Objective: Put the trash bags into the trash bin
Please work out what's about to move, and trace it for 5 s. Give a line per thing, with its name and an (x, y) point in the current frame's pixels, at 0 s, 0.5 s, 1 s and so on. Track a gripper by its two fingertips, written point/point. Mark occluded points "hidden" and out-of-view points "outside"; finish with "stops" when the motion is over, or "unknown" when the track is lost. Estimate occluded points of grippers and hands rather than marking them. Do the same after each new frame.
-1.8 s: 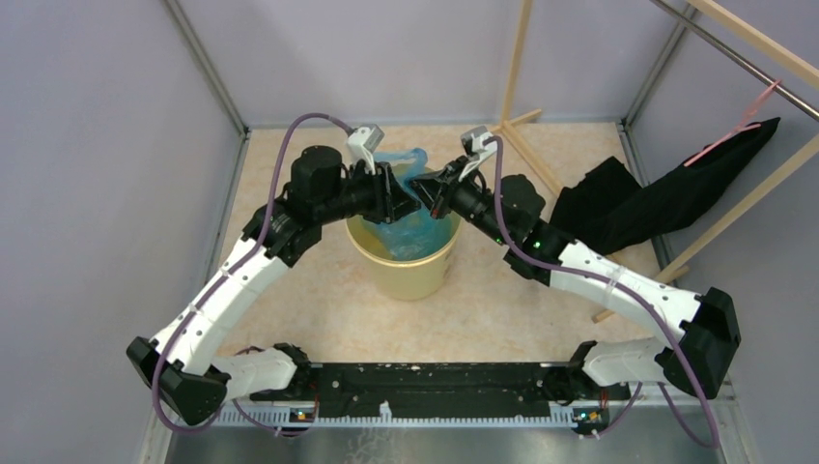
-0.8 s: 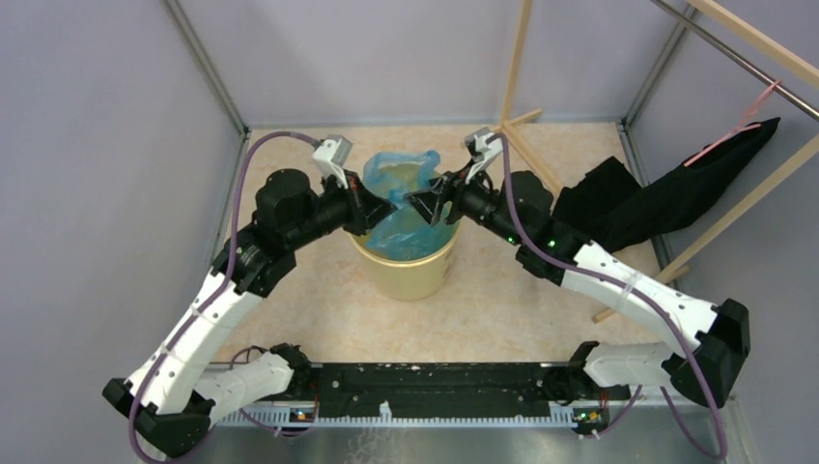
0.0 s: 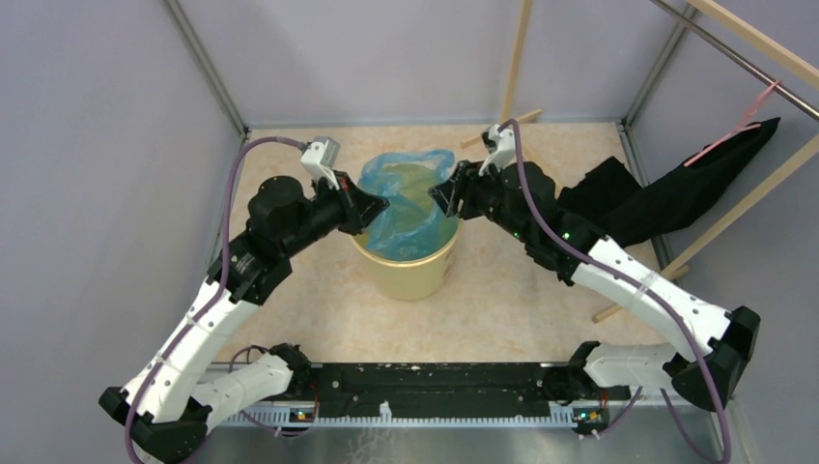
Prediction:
blue trash bag: (407, 205) (394, 206) (398, 206) (402, 207) (401, 209) (401, 223) (402, 236) (405, 237) (407, 237) (409, 236) (413, 229)
robot's left gripper: (387, 200)/(387, 200) (333, 229)/(352, 225) (338, 214)/(369, 202) (340, 201)/(359, 191) (346, 203)/(346, 203) (333, 253)/(333, 253) (348, 270)/(348, 270) (353, 265)/(353, 265) (357, 265)/(357, 265) (355, 257)/(355, 257) (357, 257)/(357, 257)
robot's right gripper: (431, 189)/(447, 186) (428, 190)/(429, 190) (427, 189)/(427, 189) (431, 189)/(431, 189) (437, 196)/(437, 196) (458, 227)/(459, 227) (469, 244)/(473, 243) (479, 242)/(489, 240) (467, 241)/(502, 223) (431, 208)/(441, 196) (443, 162)/(443, 162)

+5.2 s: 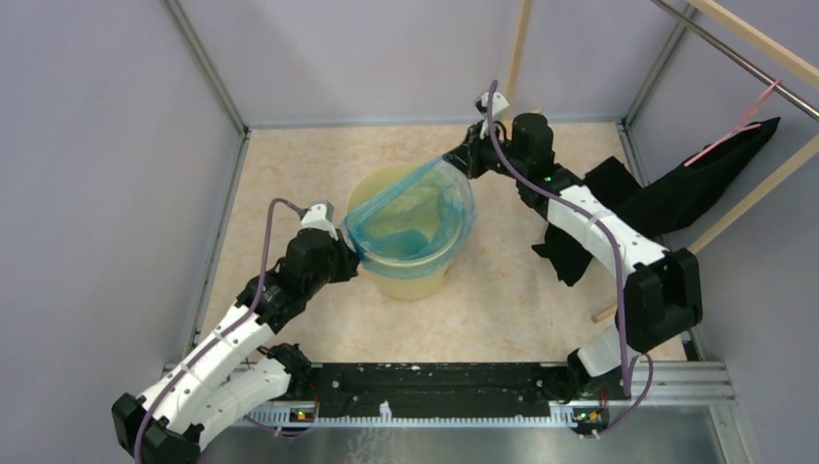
robot's left gripper: (359, 257)/(359, 257) (371, 260)/(371, 260) (354, 269)/(376, 266) (320, 224)/(357, 223) (379, 172)/(408, 178) (392, 173)/(407, 177) (392, 176)/(398, 178) (391, 175)/(391, 175) (364, 152)/(364, 152) (371, 172)/(371, 172) (307, 183)/(336, 174)
robot's right gripper: (445, 156)/(445, 156) (430, 161)/(431, 160) (432, 159)/(443, 156) (457, 180)/(479, 171) (462, 186)/(486, 177) (465, 187)/(488, 177) (464, 186)/(486, 176) (464, 185)/(486, 175) (463, 186)/(485, 176) stops

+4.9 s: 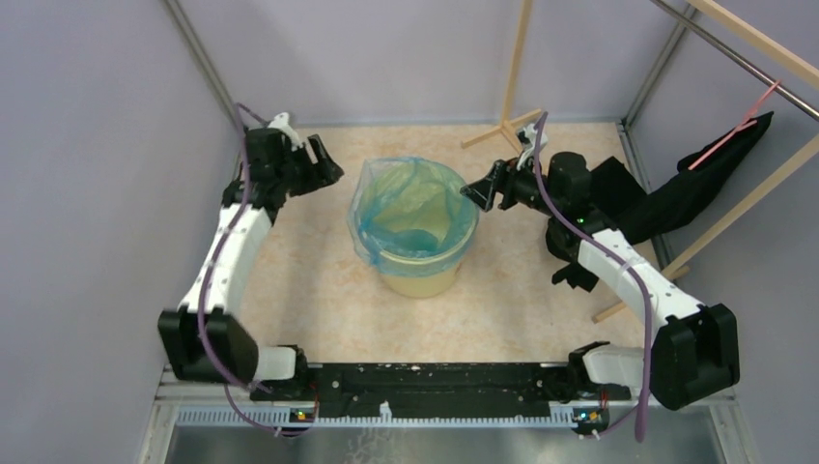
robot's left gripper: (318, 180)/(343, 172) (323, 231)/(341, 226) (349, 223)/(359, 220) (361, 220)/(362, 220) (366, 218)/(366, 218) (366, 225)/(366, 225) (366, 225)/(366, 225) (367, 225)/(367, 225) (361, 214)/(361, 214) stops
robot's right gripper: (463, 188)/(481, 180) (470, 196)/(488, 191) (469, 190)/(487, 186) (453, 173)/(465, 173) (445, 171)/(447, 172) (443, 164)/(452, 170) (447, 164)/(448, 165) (449, 161)/(449, 161) (459, 155)/(459, 155) (461, 172)/(461, 172) (458, 188)/(458, 188)

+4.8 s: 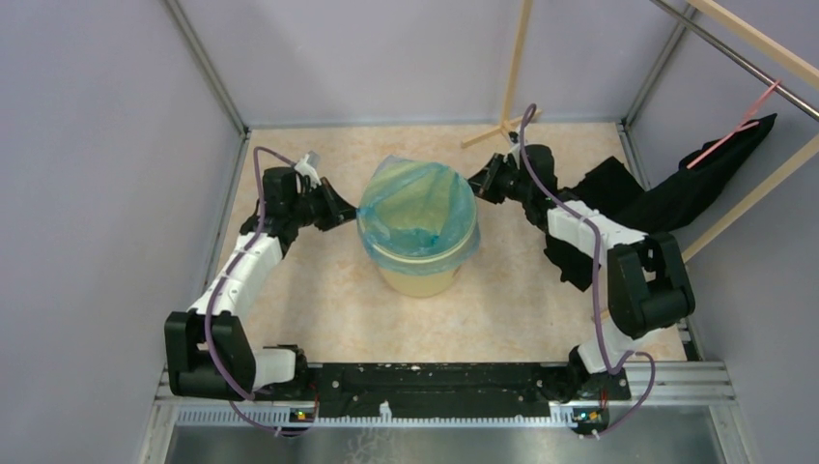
robot's left gripper: (361, 213)/(361, 213) (361, 229)/(361, 229) (362, 242)/(362, 242) (358, 239)/(358, 239) (359, 238)/(359, 238) (362, 239)/(362, 239) (353, 234)/(361, 231) (337, 229)/(357, 224) (350, 240)/(369, 237) stops
robot's right gripper: (460, 186)/(460, 186) (462, 195)/(462, 195) (463, 199)/(463, 199) (487, 198)/(505, 197) (467, 251)/(483, 248) (458, 264)/(473, 261) (467, 249)/(488, 242) (393, 198)/(418, 185) (399, 233)/(420, 221) (393, 250)/(418, 240) (383, 229)/(417, 217)

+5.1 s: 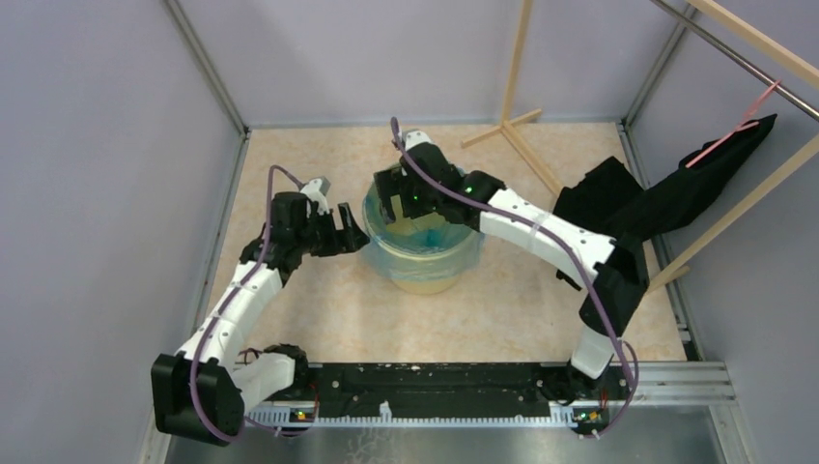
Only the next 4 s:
blue trash bag: (421, 220) (422, 220) (422, 220) (422, 220) (376, 189) (275, 161) (245, 173) (240, 172) (238, 171)
yellow trash bin: (422, 224) (422, 224) (422, 224) (422, 224) (375, 194) (275, 163) (247, 173) stops
robot's left gripper: (342, 243)/(368, 239) (315, 223)/(347, 215) (358, 199)/(390, 196) (362, 201)/(373, 200) (316, 184)/(316, 184) (220, 181)/(220, 181) (202, 206)/(203, 205) (187, 194)/(209, 159) (314, 127)/(348, 159)
robot's right gripper: (381, 212)/(418, 200) (417, 211)/(454, 193) (472, 219)/(511, 200) (480, 221)/(521, 202) (479, 222)/(520, 204) (482, 223)/(524, 206) (484, 226)/(526, 209) (497, 203)/(541, 185) (595, 199)/(636, 170)

